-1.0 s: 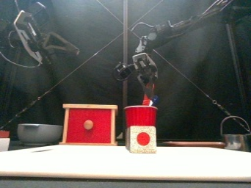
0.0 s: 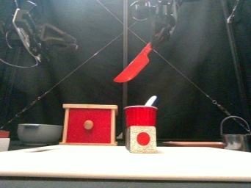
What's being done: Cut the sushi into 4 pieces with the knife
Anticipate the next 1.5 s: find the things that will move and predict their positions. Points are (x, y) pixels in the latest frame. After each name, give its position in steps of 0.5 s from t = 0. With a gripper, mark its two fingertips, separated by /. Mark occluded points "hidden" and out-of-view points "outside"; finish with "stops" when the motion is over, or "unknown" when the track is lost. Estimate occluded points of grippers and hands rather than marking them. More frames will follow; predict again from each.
red plastic knife: (136, 63) (135, 56) (133, 51) (134, 54)
left gripper: (76, 40)/(77, 48) (88, 46)/(90, 58) (100, 51)/(102, 65) (109, 51)/(109, 64)
right gripper: (153, 48)/(151, 44) (155, 49)/(155, 46) (157, 50)/(157, 48) (158, 53)/(158, 51)

